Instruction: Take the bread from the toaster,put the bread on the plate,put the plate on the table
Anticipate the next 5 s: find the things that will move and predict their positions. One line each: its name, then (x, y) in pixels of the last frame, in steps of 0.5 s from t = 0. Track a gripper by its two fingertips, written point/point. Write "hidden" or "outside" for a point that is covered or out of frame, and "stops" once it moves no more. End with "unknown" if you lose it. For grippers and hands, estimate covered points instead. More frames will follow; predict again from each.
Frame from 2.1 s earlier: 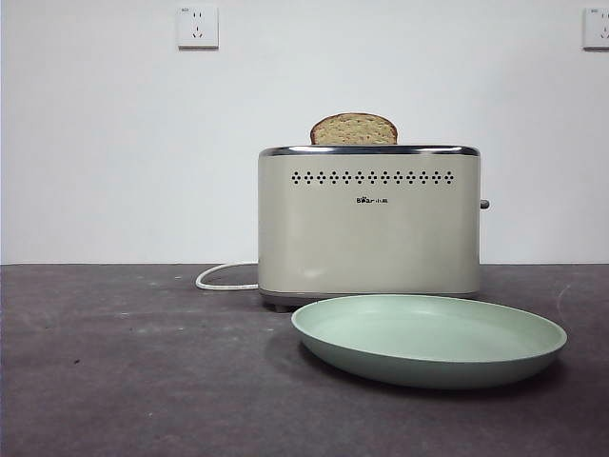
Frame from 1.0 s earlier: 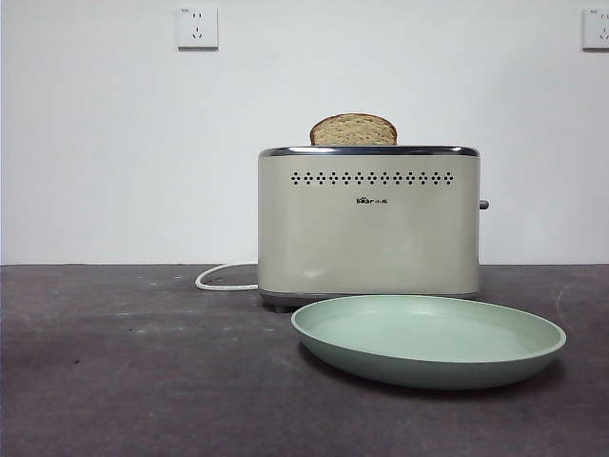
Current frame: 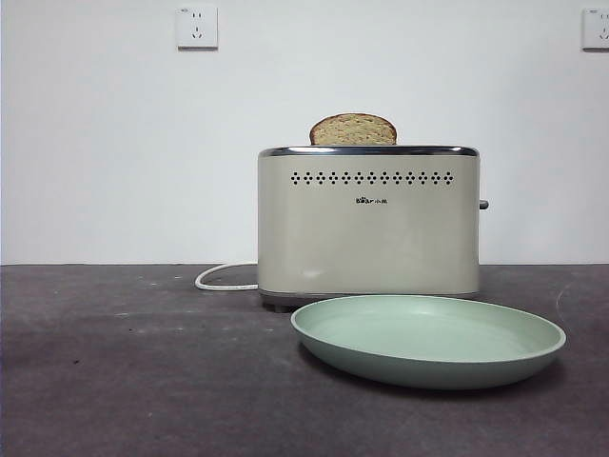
slice of bread: (355, 164) (355, 164) (355, 164) (355, 164) (355, 162) (356, 160) (358, 136) (329, 3) hidden (218, 8) (186, 20)
left gripper: outside outside outside (273, 52)/(311, 31) (318, 94)/(346, 84) (345, 127)/(355, 125) (342, 105)/(349, 103) outside outside outside outside
right gripper: outside outside outside outside outside outside outside (571, 6)/(607, 53) (522, 131)/(606, 180) (509, 251)/(582, 286) (507, 316)/(550, 333)

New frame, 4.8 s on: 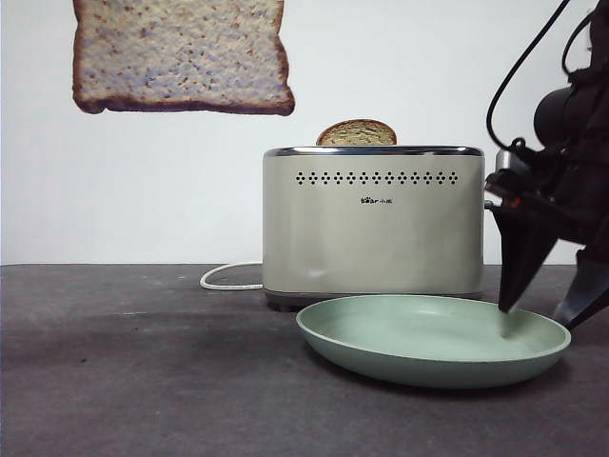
slice of bread: (182, 24) (193, 12) (270, 3) (317, 50) (306, 89) (300, 79) (294, 69) (278, 191) (284, 325) (283, 337) (282, 340)
pale green plate: (428, 341) (428, 341) (394, 213) (339, 126) (318, 126) (314, 110) (304, 81) (274, 203) (279, 333) (277, 346) (275, 349)
left gripper: outside outside outside (265, 46)/(281, 28) (251, 79)/(290, 10) (250, 70)/(299, 1) outside outside outside outside outside
right gripper: (503, 310)/(559, 332) (513, 325)/(535, 334) (494, 210)/(504, 215) (454, 124)/(464, 129) (436, 117)/(446, 123) (436, 112)/(446, 118) (436, 97)/(447, 105) (389, 204)/(398, 210) (389, 319)/(397, 323) (386, 335)/(395, 338) (361, 299)/(421, 327)

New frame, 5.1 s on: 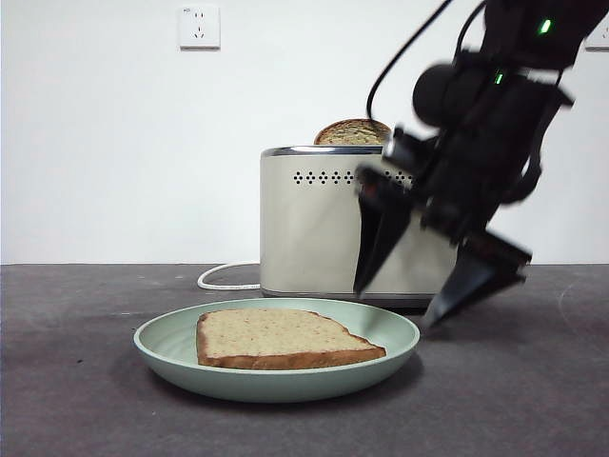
right gripper: (358, 293)/(424, 326) (384, 82)/(452, 131) outside outside outside outside outside outside outside outside outside

